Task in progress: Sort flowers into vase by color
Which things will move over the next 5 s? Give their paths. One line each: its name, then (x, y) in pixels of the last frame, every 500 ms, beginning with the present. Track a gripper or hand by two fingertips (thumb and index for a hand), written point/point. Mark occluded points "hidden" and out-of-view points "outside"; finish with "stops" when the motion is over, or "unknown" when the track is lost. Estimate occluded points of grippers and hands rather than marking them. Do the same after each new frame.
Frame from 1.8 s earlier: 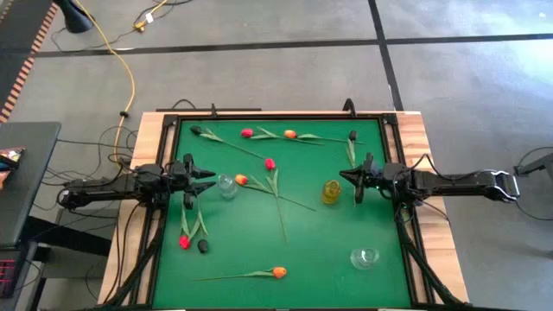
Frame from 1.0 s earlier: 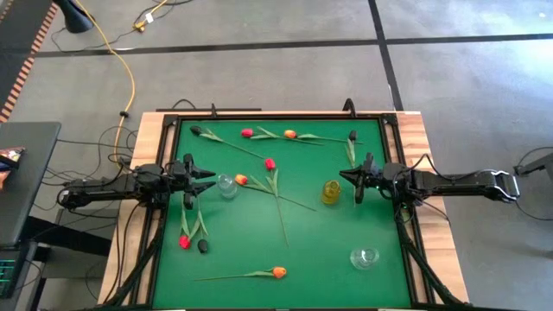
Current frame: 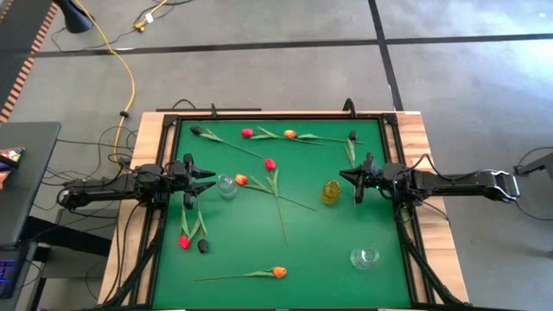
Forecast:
robot's left gripper: (216, 176)/(216, 183) (216, 176)/(216, 183) (216, 187)/(215, 190) (216, 184)/(215, 188) (206, 179)/(204, 185) (210, 176)/(209, 183) (225, 173)/(224, 181) (226, 160)/(227, 167) (227, 151)/(229, 157) stops
robot's right gripper: (339, 174)/(340, 173) (339, 174)/(340, 172) (347, 156)/(348, 155) (347, 154)/(348, 154) (339, 162)/(339, 162) (328, 144)/(328, 144) (317, 146)/(320, 144) (339, 142)/(351, 139) (348, 160)/(360, 158) (348, 167)/(359, 165) (351, 172)/(357, 172)

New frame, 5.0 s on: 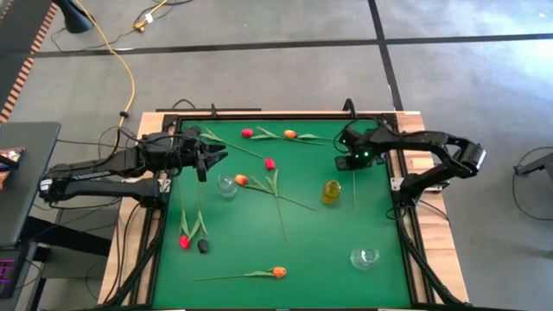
black tulip: (352, 162) (343, 151) (334, 139) (308, 115) (278, 98) (248, 118) (235, 131) (225, 143) (224, 148) (223, 154) (224, 162)
robot's left gripper: (226, 148)/(228, 153) (226, 147)/(228, 153) (226, 148)/(228, 154) (210, 143)/(212, 148) (199, 140)/(203, 144) (192, 151)/(197, 155) stops
robot's right gripper: (351, 172)/(357, 172) (347, 164)/(349, 164) (336, 148)/(337, 148) (313, 121)/(313, 120) (278, 109)/(279, 109) (243, 131)/(243, 130) (226, 145)/(226, 145) (222, 152)/(222, 152) (223, 148)/(223, 148) (223, 161)/(223, 160) (222, 168)/(223, 166)

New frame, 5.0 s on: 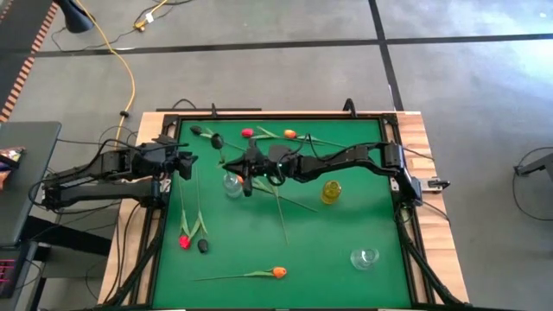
black tulip: (224, 162) (232, 175) stops
robot's left gripper: (192, 154)/(198, 158) (192, 155)/(198, 158) (192, 154)/(197, 158) (191, 153)/(197, 157) (192, 154)/(197, 157) (197, 158)/(202, 162) (214, 152)/(217, 158) (222, 137)/(222, 143) (225, 139)/(224, 145) (225, 144)/(223, 149) (221, 146)/(221, 146)
robot's right gripper: (222, 168)/(223, 166) (224, 181)/(225, 170) (239, 183)/(239, 171) (255, 154)/(257, 144) (241, 146)/(247, 137) (245, 161)/(250, 151) (261, 157)/(266, 147) (265, 153)/(270, 143) (268, 154)/(271, 143) (270, 155)/(274, 144) (273, 138)/(278, 127)

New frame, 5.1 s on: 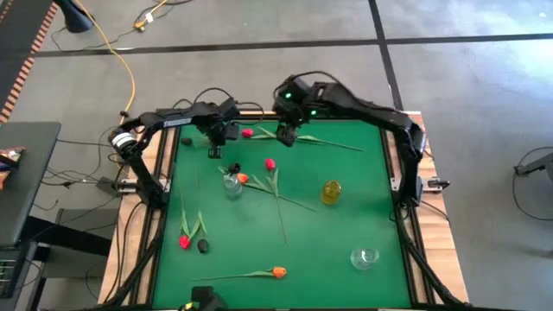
black tulip: (214, 142) (217, 127) (222, 110) (226, 113) (230, 116) (231, 117) (228, 118) (229, 122) (235, 112) (256, 112) (276, 110)
hand on the right: outside outside (308, 309)/(312, 306) (299, 308)/(305, 302) (291, 307)/(299, 299) (285, 306)/(295, 297) (284, 309)/(293, 300) (290, 309)/(296, 301) (278, 308)/(295, 306) outside outside
robot's left gripper: (221, 143)/(221, 143) (225, 123)/(225, 123) (229, 106)/(229, 106) (239, 107)/(239, 107) (239, 110)/(239, 110) (238, 114)/(238, 114) (237, 114)/(238, 114) (238, 108)/(239, 114) (219, 76)/(220, 85) (213, 91)/(215, 99) (217, 109)/(219, 115)
robot's right gripper: (276, 133)/(280, 122) (278, 133)/(276, 118) (255, 100)/(250, 87) (253, 101)/(246, 90) (249, 100)/(243, 91) (249, 99)/(245, 94) (246, 100)/(245, 99) (251, 107)/(251, 107) (254, 108)/(254, 108) (271, 118)/(271, 118) (274, 121)/(274, 121)

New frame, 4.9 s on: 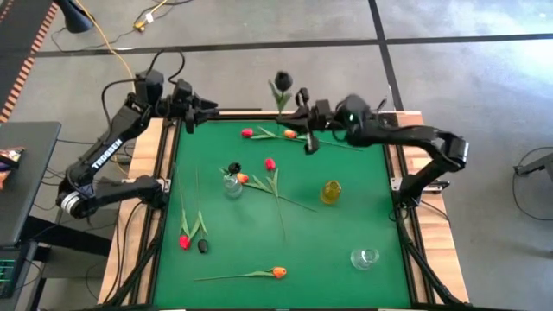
black tulip: (281, 107) (258, 124) (254, 165) (246, 199) (228, 200) (222, 191) (219, 183) (213, 181) (210, 176) stops
robot's left gripper: (217, 106)/(218, 113) (219, 112)/(220, 118) (220, 114)/(221, 121) (220, 114)/(221, 121) (219, 121)/(220, 127) stops
robot's right gripper: (277, 121)/(277, 120) (258, 148)/(258, 148) (261, 185)/(260, 184) (247, 200)/(247, 200) (230, 195)/(230, 194) (229, 183)/(229, 183) (224, 177)/(224, 177) (218, 173)/(218, 173) stops

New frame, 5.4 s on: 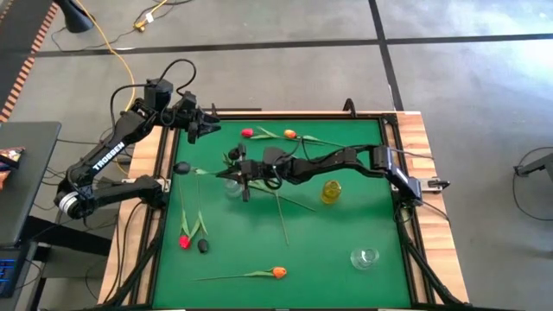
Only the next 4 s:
robot's left gripper: (219, 121)/(220, 127) (219, 121)/(220, 127) (219, 122)/(220, 128) (219, 122)/(220, 128) (219, 122)/(220, 128) (213, 114)/(214, 123) (203, 163)/(196, 177) (196, 201)/(187, 213) (187, 212)/(177, 222)
robot's right gripper: (216, 176)/(216, 176) (217, 175)/(217, 173) (218, 172)/(217, 170) (220, 178)/(219, 176) (244, 194)/(241, 186) (263, 194)/(258, 185) stops

